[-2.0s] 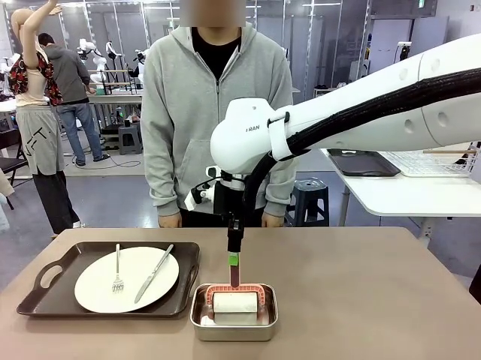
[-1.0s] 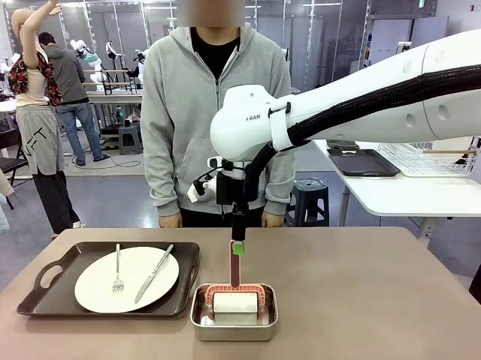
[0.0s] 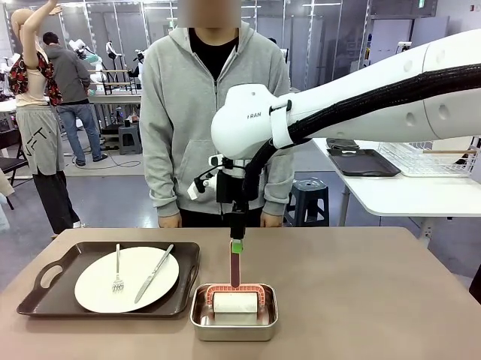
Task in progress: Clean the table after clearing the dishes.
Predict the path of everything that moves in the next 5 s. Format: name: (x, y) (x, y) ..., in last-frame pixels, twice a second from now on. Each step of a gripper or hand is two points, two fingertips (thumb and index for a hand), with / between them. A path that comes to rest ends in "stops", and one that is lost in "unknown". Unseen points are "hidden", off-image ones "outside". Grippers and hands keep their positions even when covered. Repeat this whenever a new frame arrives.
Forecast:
dark brown tray: (113, 278) (113, 278) (113, 278) (113, 278) (113, 278) (145, 261) (177, 244) (209, 227) (298, 185) (342, 161) (350, 160)
white plate: (126, 279) (126, 279) (126, 279) (126, 279) (126, 279) (156, 260) (185, 242) (214, 223) (301, 181) (342, 156) (350, 155)
silver fork: (118, 269) (118, 269) (118, 269) (118, 269) (118, 269) (146, 253) (173, 237) (201, 220) (292, 183) (337, 159) (345, 157)
silver table knife: (153, 274) (153, 274) (153, 274) (153, 274) (153, 274) (177, 256) (200, 238) (224, 220) (305, 179) (341, 155) (348, 153)
hand on the left: (180, 227)/(175, 232) (178, 227)/(174, 232) (174, 227)/(170, 232) (165, 226)/(161, 230) (142, 209)/(141, 215) (146, 210)/(142, 215) (149, 210)/(144, 216) (153, 210)/(145, 216) (251, 190)/(246, 195) (329, 170)/(322, 175) (355, 166)/(349, 171)
hand on the right: (262, 226)/(267, 231) (260, 226)/(265, 231) (256, 226)/(261, 231) (253, 226)/(257, 231) (228, 211)/(232, 217) (234, 207)/(239, 213) (240, 204)/(247, 209) (247, 200)/(254, 205) (294, 164)/(302, 166) (310, 146)/(316, 148) outside
robot's left gripper: outside outside outside outside outside outside outside outside outside (116, 205)/(104, 210) (179, 233)/(173, 219)
robot's right gripper: (241, 235)/(237, 252) (278, 220)/(263, 216) (350, 245)/(350, 219) (432, 247)/(439, 216) outside stops

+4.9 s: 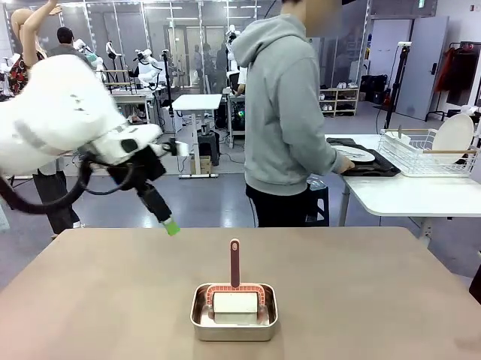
dark brown tray: (348, 160) (358, 161) (362, 162) stops
white plate: (349, 155) (356, 157) stops
silver fork: (343, 157) (353, 159) (357, 160) (357, 160) (358, 157) (357, 145) (356, 124) (357, 107) (358, 113) (357, 112) (365, 112)
silver table knife: (346, 153) (354, 155) stops
dark grey cloth: (342, 143) (342, 143) (342, 143) (342, 143) (342, 139) (346, 124) (352, 116) (358, 120) (357, 122) (348, 121) (340, 122)
hand on the left: (354, 165)/(348, 171) (358, 168)/(352, 173) (352, 173)/(346, 179) (358, 163)/(353, 168) (362, 153)/(358, 157) (363, 144)/(359, 149) (361, 129)/(359, 134) (355, 115)/(357, 120) (352, 115)/(353, 119) (357, 112)/(359, 116) (370, 111)/(372, 115)
hand on the right: outside outside (332, 137)/(334, 140) outside outside outside (345, 104)/(348, 108) (352, 102)/(356, 108) (353, 112)/(359, 117) outside outside
robot's left gripper: (175, 231)/(167, 219) (196, 244)/(196, 228) (200, 248)/(203, 232) (201, 250)/(204, 234) (212, 265)/(213, 249) (229, 270)/(229, 255) (234, 272)/(235, 258) (237, 272)/(238, 259) (239, 270)/(241, 258) (237, 274)/(237, 264) (237, 273)/(237, 269)

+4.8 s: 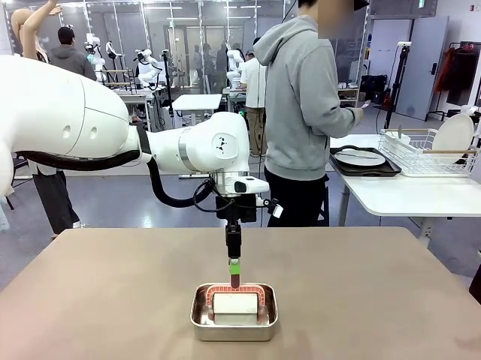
pink lint roller: (235, 287) (235, 288) (227, 273) (195, 245) (166, 241) (167, 244) (167, 249) (166, 258) (161, 264) (148, 268) (107, 269)
silver fork: (356, 110) (378, 116) (392, 126) (393, 137) stops
silver table knife: (357, 156) (357, 156) (357, 156) (357, 156) (356, 152) (353, 141) (353, 120) (354, 118) (355, 114) (366, 112) (397, 121)
dark grey cloth: (342, 120) (336, 126) (331, 129) (329, 129) hidden hidden (355, 127) (351, 126) (347, 123) (343, 121) (339, 126)
hand on the left: (362, 110)/(364, 113) (383, 114)/(385, 117) (394, 120)/(396, 123) (376, 138)/(376, 140) (356, 152)/(353, 155) (360, 141)/(358, 146) (351, 122)/(350, 127) (352, 117)/(353, 122) (358, 114)/(360, 118) (372, 111)/(374, 115) (399, 116)/(400, 120)
robot's left gripper: (237, 274)/(237, 268) (237, 272)/(237, 271) (236, 265)/(235, 263) (188, 219)/(183, 217) (164, 228)/(157, 229) (165, 227)/(159, 227) (164, 232)/(158, 233) (168, 246)/(163, 249) (163, 255)/(158, 258) (143, 255)/(138, 259) (97, 257)/(92, 261)

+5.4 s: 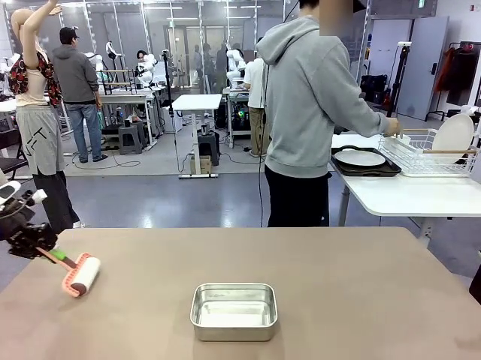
pink lint roller: (73, 271) (51, 272) (45, 253) (43, 245) (42, 247) (41, 247) (63, 250) (117, 257) (182, 268) (217, 277) (226, 281)
white plate: (359, 157) (359, 157) (360, 158) (360, 152) (359, 141) (357, 135) (355, 133) (355, 133) (357, 133) (377, 129) (409, 122)
dark grey cloth: (337, 128) (338, 131) (343, 132) (347, 130) (350, 125) (354, 126) (356, 128) (355, 127) (356, 122) (352, 123) (345, 129)
hand on the left: (398, 130)/(401, 133) (376, 145)/(374, 150) (367, 157)/(362, 163) (364, 153)/(359, 160) (364, 140)/(359, 147) (362, 133)/(358, 140) (360, 130)/(356, 138) (360, 130)/(356, 137) (361, 131)/(357, 138) (381, 123)/(378, 130) (414, 108)/(412, 116)
robot's left gripper: (61, 259)/(56, 262) (40, 258)/(35, 260) (32, 240)/(26, 241) (38, 231)/(31, 231) (36, 233)/(30, 234) (36, 233)/(30, 234) (62, 235)/(57, 234) (118, 243)/(116, 239) (179, 251)/(181, 245) (227, 257)/(228, 252) (233, 263)/(234, 258)

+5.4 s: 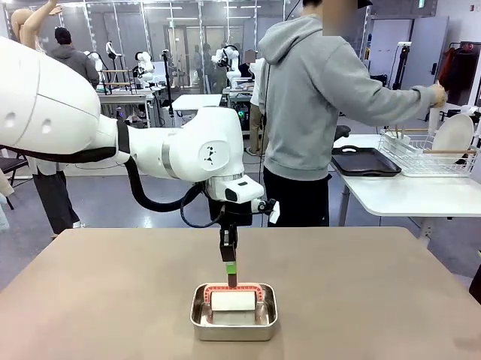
white plate: (434, 117) (437, 138) (441, 140) stops
dark grey cloth: (339, 133) hidden hidden hidden (346, 144) stops
hand on the left: (440, 97)/(440, 104) (448, 117)/(444, 123) (419, 140)/(415, 147) (372, 166)/(368, 173) (330, 186)/(324, 192) (320, 189)/(314, 195) (319, 185)/(312, 191) (317, 182)/(310, 187) (256, 190)/(251, 195) (201, 198)/(197, 203) (183, 204)/(177, 210)
hand on the right: outside outside outside outside (336, 141)/(341, 143) (323, 142)/(326, 145) outside outside outside (282, 193)/(285, 198) (270, 200)/(274, 206)
robot's left gripper: (234, 272)/(234, 267) (234, 274)/(235, 270) (230, 269)/(232, 257) (231, 248)/(233, 232) (230, 250)/(231, 233) (231, 250)/(232, 234) (226, 236)/(224, 222) (134, 184)/(127, 192) (14, 185)/(15, 209) outside outside

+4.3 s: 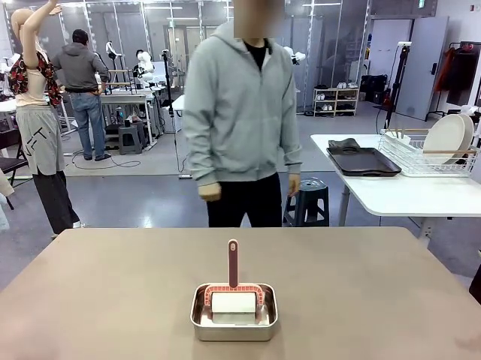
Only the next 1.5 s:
hand on the left: (219, 195)/(215, 200) (174, 202)/(170, 207) (196, 208)/(188, 214) (198, 208)/(191, 221)
hand on the right: (290, 192)/(292, 196) (270, 194)/(274, 200) (271, 209)/(274, 214) (298, 220)/(302, 226)

